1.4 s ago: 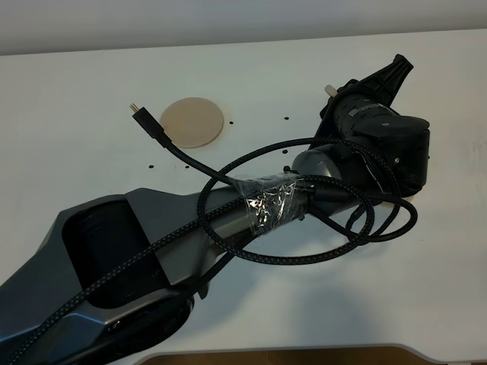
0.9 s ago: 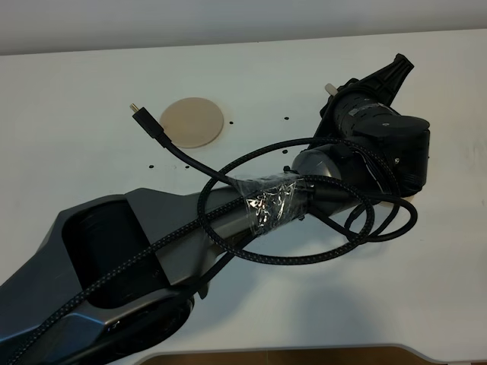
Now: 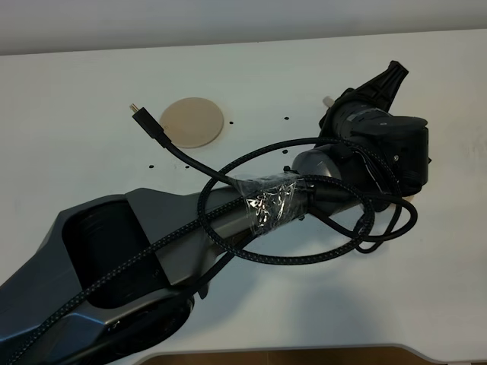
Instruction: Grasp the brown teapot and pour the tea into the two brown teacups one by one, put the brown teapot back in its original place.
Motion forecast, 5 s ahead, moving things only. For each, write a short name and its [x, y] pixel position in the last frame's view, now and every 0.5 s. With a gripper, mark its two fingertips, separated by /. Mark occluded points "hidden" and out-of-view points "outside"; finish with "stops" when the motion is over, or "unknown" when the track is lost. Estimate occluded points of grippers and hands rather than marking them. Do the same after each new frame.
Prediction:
brown teapot: [367, 131] [367, 148] [367, 165] [367, 182] [337, 152] [314, 116] [333, 106] [343, 92] [348, 93] stops
black robot gripper: [342, 103]/[335, 112] [337, 131]/[333, 140] [331, 159]/[331, 168] [326, 187]/[330, 197] [299, 158]/[303, 168] [277, 123]/[281, 132] [294, 106]/[298, 116] [307, 83]/[306, 93] [312, 82]/[311, 92] [315, 78]/[312, 88] [318, 74]/[314, 84]

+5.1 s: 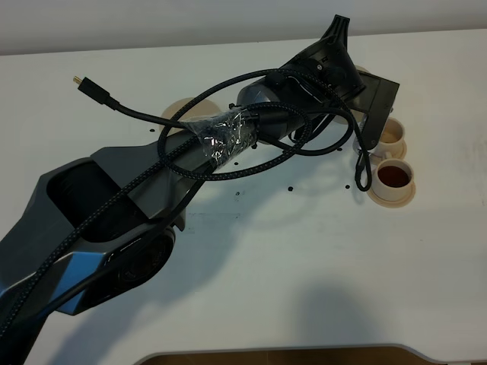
brown teapot: [351, 90] [351, 90] [352, 89] [354, 91] [357, 90] [361, 85] [366, 87] [371, 82] stops
black robot gripper: [319, 74]/[314, 84] [319, 73]/[315, 83] [320, 72]/[316, 82] [323, 73]/[318, 83] [329, 72]/[323, 81] [335, 67]/[328, 76] [341, 69]/[334, 78] [347, 61]/[340, 69] stops

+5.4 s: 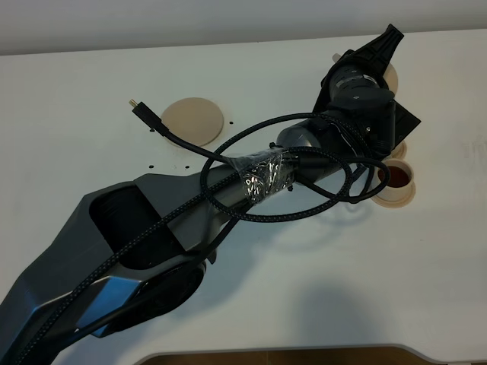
brown teapot: [370, 82] [367, 82] [368, 83] [369, 81] [370, 78] [369, 76] [371, 74] [378, 71] [381, 71] [382, 69] [379, 75]
black robot gripper: [349, 59]/[342, 68] [346, 59]/[339, 68] [350, 58]/[342, 67] [352, 55]/[343, 63] [353, 52]/[344, 58] [354, 49]/[345, 55] [357, 46]/[347, 52] [364, 42]/[354, 48] [367, 41]/[357, 47] [369, 39]/[359, 44] [364, 46]/[355, 53]

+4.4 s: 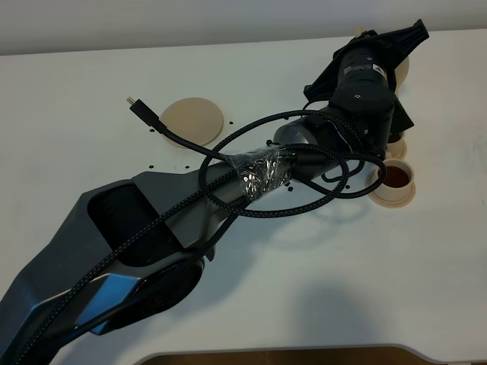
brown teapot: [382, 68] [379, 74] [376, 80] [368, 84] [346, 84] [337, 109] [319, 138] [271, 119] [223, 99] [197, 94] [190, 101]
black robot gripper: [369, 38]/[359, 43] [365, 45]/[355, 52] [360, 53]/[352, 60] [349, 60]/[341, 68] [315, 70]/[312, 80] [299, 106]/[301, 116] [283, 144]/[288, 152] [241, 131]/[249, 137] [200, 118]/[210, 122] [176, 116]/[187, 119] [168, 124]/[179, 127]

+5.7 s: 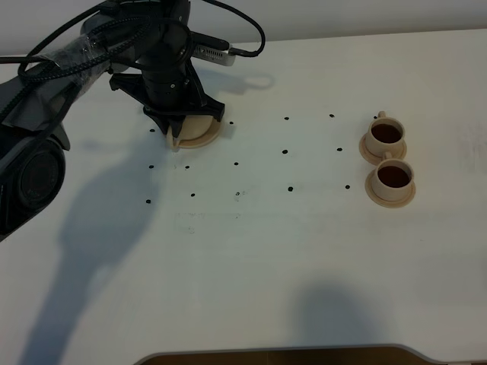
black robot gripper: [165, 135]/[176, 138] [160, 122]/[186, 129] [153, 114]/[188, 125] [108, 188]/[139, 198] [59, 276]/[85, 283] outside outside outside outside outside outside

